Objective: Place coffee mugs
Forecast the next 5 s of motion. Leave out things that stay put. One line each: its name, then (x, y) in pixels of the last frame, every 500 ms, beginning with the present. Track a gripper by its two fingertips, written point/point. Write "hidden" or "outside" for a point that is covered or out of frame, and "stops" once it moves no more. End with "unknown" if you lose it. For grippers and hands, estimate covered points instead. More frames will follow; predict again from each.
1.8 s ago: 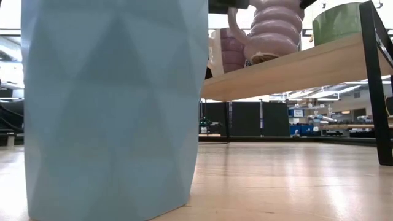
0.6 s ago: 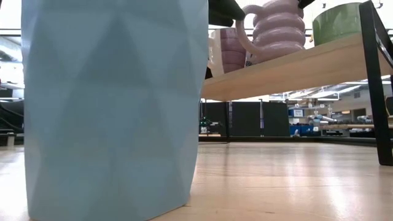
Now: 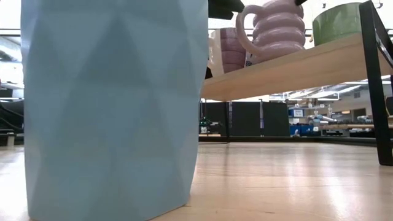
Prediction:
pink ribbed mug: (274, 30) (271, 33) (263, 36) stops
light blue faceted mug: (114, 106) (114, 106) (114, 106) (114, 106) (114, 106) (114, 106) (114, 106) (128, 100) (152, 90) (179, 88) (207, 96)
left gripper: (244, 9)/(233, 17) (242, 5)/(232, 12) (242, 3)/(232, 11) outside outside outside (23, 32)/(68, 12) (48, 38)/(84, 22) (89, 49)/(112, 38) (133, 59)/(146, 52) (184, 70)/(189, 63)
right gripper: (297, 4)/(290, 2) (297, 7)/(284, 3) (288, 10)/(275, 6) outside outside outside outside outside outside outside outside

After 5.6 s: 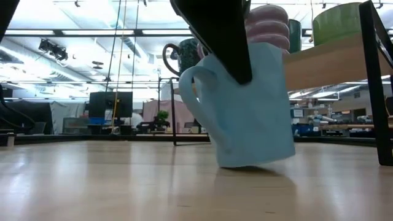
light blue faceted mug: (242, 106) (244, 108) (245, 110) (247, 112) (247, 112) (247, 112) (247, 112) (261, 109) (274, 108) (273, 107) (288, 77)
left gripper: (245, 83)/(241, 77) (231, 56)/(231, 50) (217, 29)/(222, 24) (198, 18)/(202, 14) (154, 71)/(146, 66) (193, 62)/(176, 84) (216, 83)/(198, 95) (232, 82)/(221, 88) (240, 81)/(230, 87) (241, 79)/(232, 84) (253, 56)/(243, 62)
right gripper: outside outside outside outside outside outside outside outside outside (330, 86)/(314, 75) (345, 48)/(332, 42)

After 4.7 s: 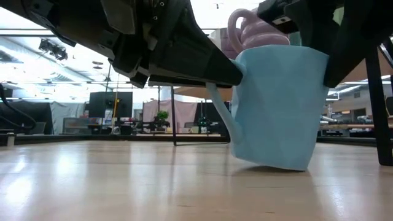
light blue faceted mug: (273, 107) (298, 56) (303, 3) (318, 2) (320, 3) (319, 7) (320, 12) (319, 15) (320, 15) (315, 17) (316, 18)
left gripper: (241, 78)/(232, 83) (260, 42)/(251, 48) outside outside outside (296, 0)/(285, 2) (298, 0)/(287, 6) (296, 2)/(286, 9) (296, 2)/(286, 8) (299, 0)/(289, 5) (311, 0)/(290, 12)
right gripper: (330, 86)/(314, 75) (354, 23)/(344, 20) outside outside outside outside outside outside outside outside outside

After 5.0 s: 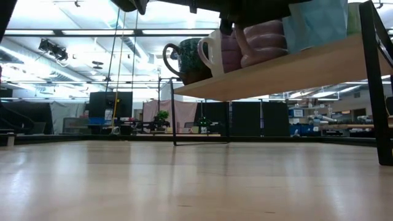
left gripper: (311, 0)/(290, 12) outside outside outside outside outside (133, 3)/(128, 3) (110, 20)/(105, 21) (98, 23)/(94, 24) (90, 15)/(86, 17) (82, 7)/(78, 9)

